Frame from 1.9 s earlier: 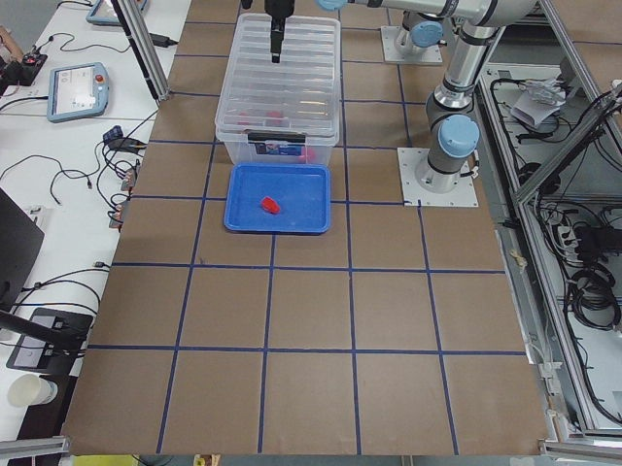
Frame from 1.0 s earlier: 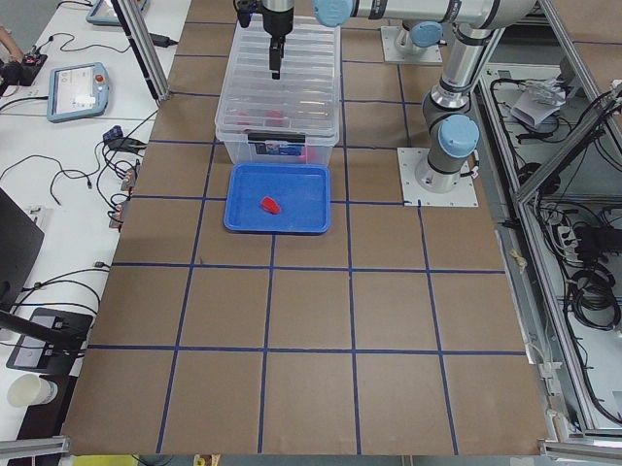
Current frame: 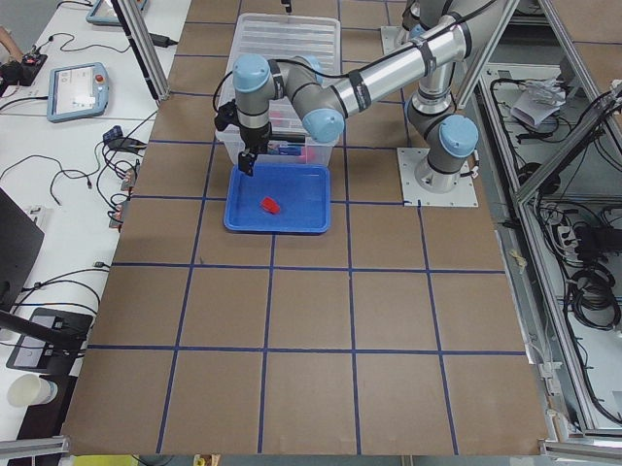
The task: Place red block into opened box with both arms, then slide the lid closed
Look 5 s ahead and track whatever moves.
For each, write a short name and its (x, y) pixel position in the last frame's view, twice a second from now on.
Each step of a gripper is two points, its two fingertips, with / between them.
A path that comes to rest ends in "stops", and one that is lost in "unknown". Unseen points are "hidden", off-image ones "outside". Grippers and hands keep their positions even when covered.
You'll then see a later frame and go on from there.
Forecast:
red block: (270, 205) (270, 205) (270, 205) (270, 205) (270, 205) (270, 205) (269, 200) (263, 172) (257, 145) (261, 113) (266, 105)
clear plastic lid: (282, 74) (282, 74) (282, 74) (282, 69) (282, 64) (283, 58) (284, 50) (285, 44) (286, 37) stops
robot's left gripper: (251, 175)/(264, 154) (258, 201)/(270, 179) (259, 209)/(270, 187) (261, 213)/(272, 192) (264, 213)/(273, 194) (265, 214)/(274, 197) (266, 212)/(273, 200) (264, 197)/(269, 189) (252, 150)/(257, 143) (257, 114)/(260, 107) (266, 104)/(268, 97)
robot's right gripper: (289, 14)/(293, 0) (288, 19)/(291, 5) (287, 20)/(291, 6) (287, 22)/(291, 9) (287, 21)/(290, 8) (286, 13)/(289, 1) (286, 6)/outside (287, 0)/outside outside outside outside

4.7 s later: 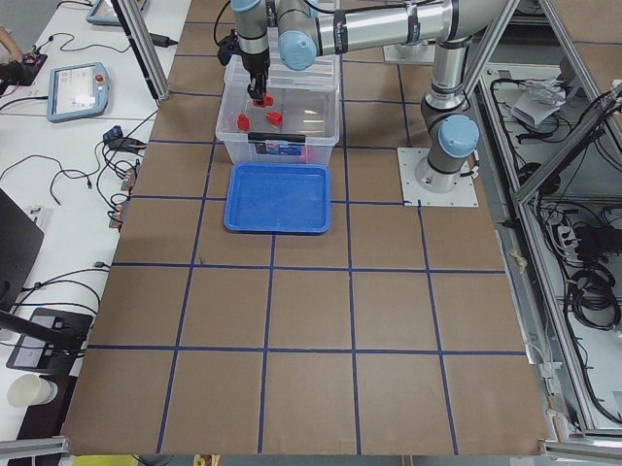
red block: (263, 100) (267, 109) (272, 117) (276, 126) (274, 135) hidden hidden hidden hidden hidden hidden
clear plastic lid: (286, 36) (286, 36) (286, 36) (286, 36) (286, 36) (286, 36) (286, 36) (286, 36) (286, 36) (285, 42) (284, 49)
robot's left gripper: (261, 106)/(263, 98) (268, 110)/(269, 102) (270, 124)/(271, 116) (275, 132)/(275, 125) (273, 137)/(274, 130) (269, 125)/(270, 105) (273, 95)/(274, 74) (283, 75)/(284, 55) (283, 74)/(283, 55) (281, 77)/(282, 58) (277, 78)/(277, 58)
robot's right gripper: outside outside outside outside outside outside outside outside outside outside (291, 0)/outside

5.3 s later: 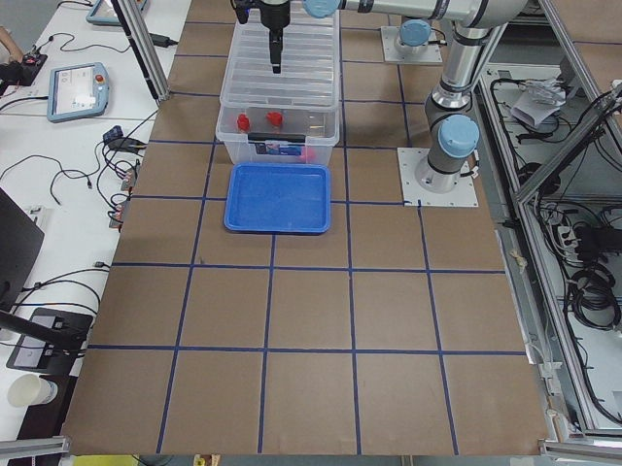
clear plastic lid: (284, 52) (282, 61) (282, 65) (282, 69) (282, 72) stops
robot's right gripper: (290, 4)/outside (289, 11)/outside (289, 14)/(293, 1) (290, 16)/(294, 3) (290, 17)/(294, 4) (289, 17)/(293, 4) outside outside stops

